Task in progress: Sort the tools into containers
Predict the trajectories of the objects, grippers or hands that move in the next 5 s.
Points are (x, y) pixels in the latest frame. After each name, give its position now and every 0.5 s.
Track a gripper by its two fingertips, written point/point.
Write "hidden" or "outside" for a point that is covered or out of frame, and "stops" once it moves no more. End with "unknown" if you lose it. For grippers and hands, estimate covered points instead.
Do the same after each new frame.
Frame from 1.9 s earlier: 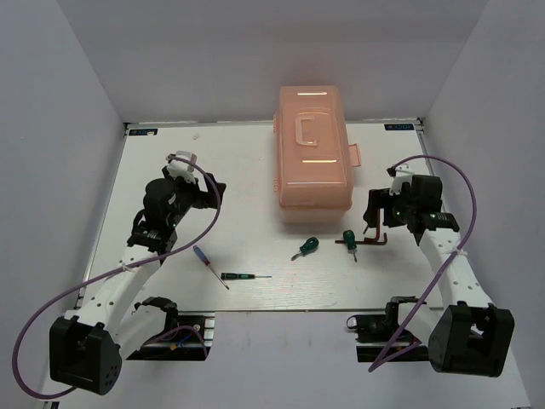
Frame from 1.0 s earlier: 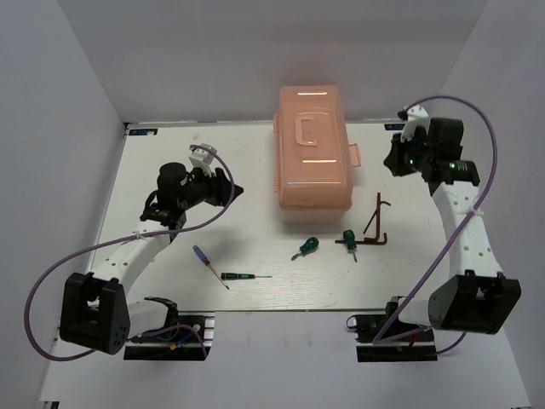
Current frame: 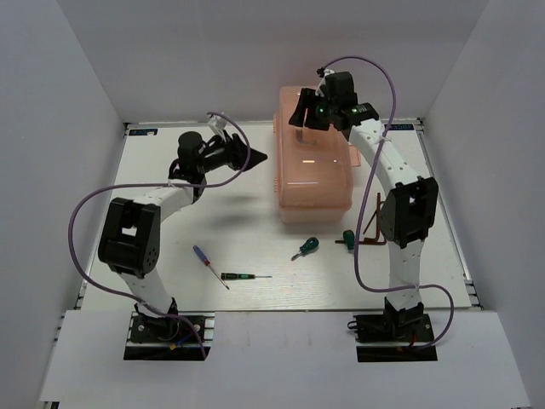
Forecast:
pink toolbox: (314, 154) (314, 154) (314, 154) (314, 154) (314, 154) (314, 154) (313, 154) (312, 154) (309, 154) (299, 149) (295, 151)
robot's left gripper: (257, 152)/(267, 156) (269, 139)/(278, 144) (282, 126)/(292, 133) (288, 128)/(301, 133) (302, 131)/(313, 135) (302, 126)/(314, 127) (303, 125)/(311, 125) (304, 126)/(310, 125) (297, 123)/(302, 122) (243, 118)/(247, 117) (226, 144)/(231, 143)
robot's right gripper: (290, 122)/(305, 124) (292, 125)/(301, 128) (292, 126)/(299, 128) (294, 124)/(300, 127) (295, 120)/(304, 125) (350, 103)/(366, 106) (354, 148)/(367, 153) (352, 154)/(352, 154) (356, 152)/(357, 153) (365, 152)/(366, 152) (366, 153)/(367, 154)

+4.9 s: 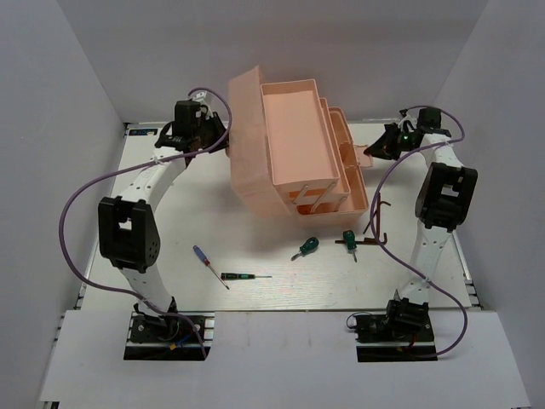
pink toolbox: (295, 150) (293, 157) (292, 162) stops
large brown hex key: (376, 220) (376, 220) (376, 220) (376, 220) (376, 220) (382, 220) (385, 197) (372, 181) (341, 198) stops
robot's left gripper: (229, 143)/(232, 141) (182, 151)/(200, 143) (197, 150)/(197, 150) (237, 199)/(246, 205) (261, 228)/(268, 236) (281, 241)/(289, 249) (303, 256)/(311, 267) (301, 257)/(312, 270) (293, 259)/(306, 272) (287, 260)/(300, 274) (287, 261)/(301, 275)
robot's right gripper: (366, 153)/(367, 153) (368, 155)/(369, 156) (377, 165)/(389, 170) (383, 215)/(396, 216) (376, 221)/(385, 222) (385, 221)/(386, 221) (405, 211)/(406, 211) (363, 170)/(365, 170) (347, 174)/(358, 170) (369, 239)/(371, 236) (368, 257)/(375, 248)

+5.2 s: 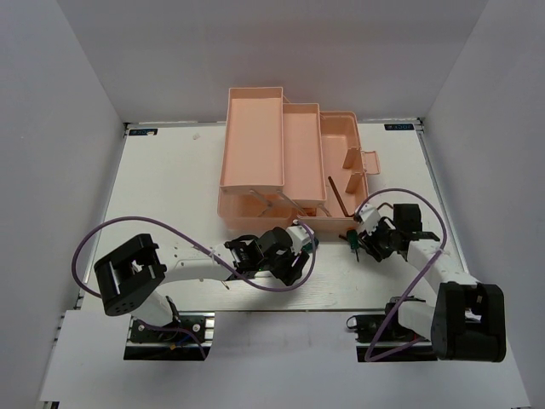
medium brown hex key: (368, 248) (367, 248) (383, 253) (390, 230) (386, 232) (389, 232) (391, 228) (396, 217) (378, 181) (335, 192) (321, 199)
stubby green screwdriver: (353, 243) (353, 243) (366, 245) (361, 235) stops
robot's right gripper: (368, 251)/(376, 242) (369, 252)/(370, 251) (384, 257)/(384, 257) (396, 233)/(396, 233) (380, 208)/(380, 208) (383, 225)/(387, 222) (386, 233)/(393, 230) (393, 228)/(393, 228) (373, 170)/(373, 170) (347, 172)/(352, 172) (389, 190)/(391, 188)

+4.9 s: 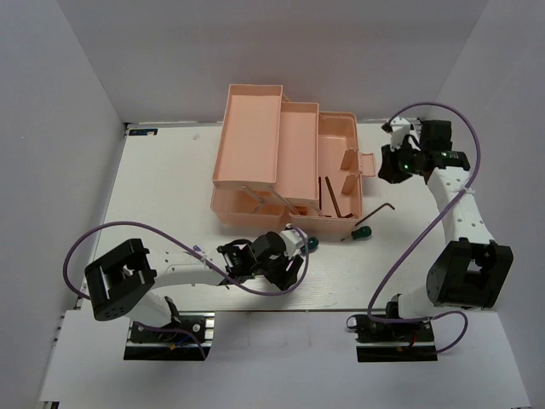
thin brown hex key: (375, 213) (375, 213) (375, 213) (375, 213) (376, 214) (377, 215) (391, 209) (400, 194) (364, 181) (340, 190) (341, 199)
robot's left gripper: (283, 266)/(296, 280) (281, 269)/(295, 282) (285, 268)/(298, 281) (286, 268)/(299, 281) (286, 268)/(299, 280) (286, 266)/(300, 278) (286, 264)/(300, 277) (286, 262)/(300, 275) (286, 261)/(300, 274) (294, 242)/(309, 254) (305, 244)/(308, 247)
robot's right gripper: (379, 175)/(381, 174) (387, 203)/(388, 199) (384, 207)/(383, 199) (382, 208)/(381, 200) (384, 212)/(382, 208) (385, 215)/(385, 215) (401, 212)/(401, 212) (423, 206)/(423, 206) (369, 183)/(369, 183) (338, 183)/(350, 178) (359, 188)/(371, 184)

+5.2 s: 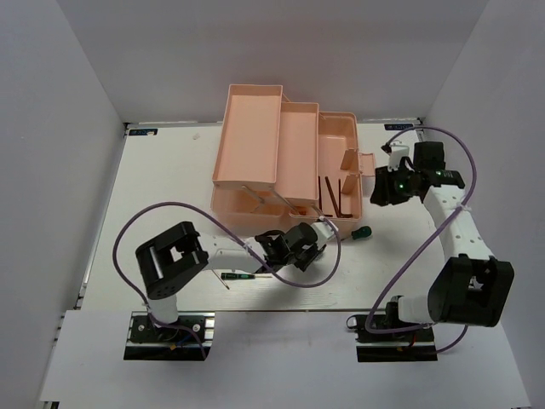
stubby green screwdriver: (359, 233) (359, 233) (359, 233) (359, 233) (358, 235) (353, 240) stops
robot's left gripper: (310, 252)/(314, 257) (335, 176)/(341, 180) (304, 160)/(310, 163) (292, 155)/(309, 163) (274, 181)/(286, 187) (234, 239)/(253, 246) (234, 245)/(252, 251) (235, 247)/(254, 253) (238, 247)/(256, 253) stops
robot's right gripper: (371, 200)/(381, 198) (371, 237)/(386, 229) (363, 246)/(373, 227) (364, 246)/(369, 222) (365, 235)/(365, 216) (367, 251)/(365, 242) (362, 256)/(362, 235) (360, 255)/(358, 234) (359, 255)/(358, 235) (359, 248)/(357, 227) (359, 241)/(356, 222)

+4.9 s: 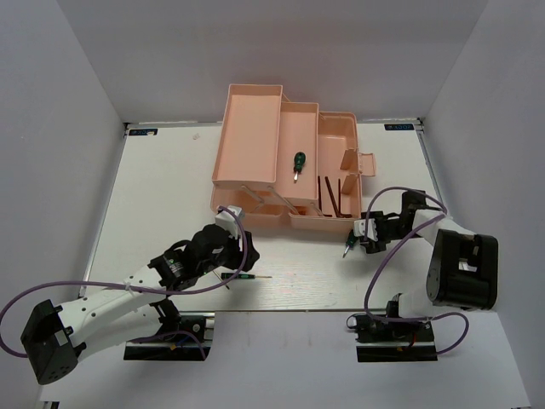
stubby green screwdriver: (351, 241) (350, 245) (348, 255) (346, 259) (348, 261) (345, 249) (325, 188) (297, 161) hidden hidden hidden
black and green precision screwdriver: (244, 276) (244, 276) (244, 276) (244, 276) (244, 276) (244, 276) (244, 276) (244, 276) (244, 276) (247, 276) (261, 268)
robot's left gripper: (240, 248)/(258, 254) (240, 248)/(258, 254) (240, 248)/(258, 254) (240, 249)/(258, 255) (240, 253)/(258, 259) (235, 259)/(254, 262) (238, 260)/(254, 266) (240, 261)/(255, 272) (240, 267)/(252, 278) (245, 276)/(249, 280) (269, 262)/(271, 264)
robot's right gripper: (360, 243)/(357, 223) (356, 247)/(352, 229) (359, 263)/(354, 246) (356, 269)/(350, 250) (354, 266)/(349, 256) (355, 257)/(352, 247) (326, 195)/(329, 187) (288, 149)/(299, 147) (297, 160)/(315, 158) (328, 165)/(338, 162) (342, 187)/(353, 182)

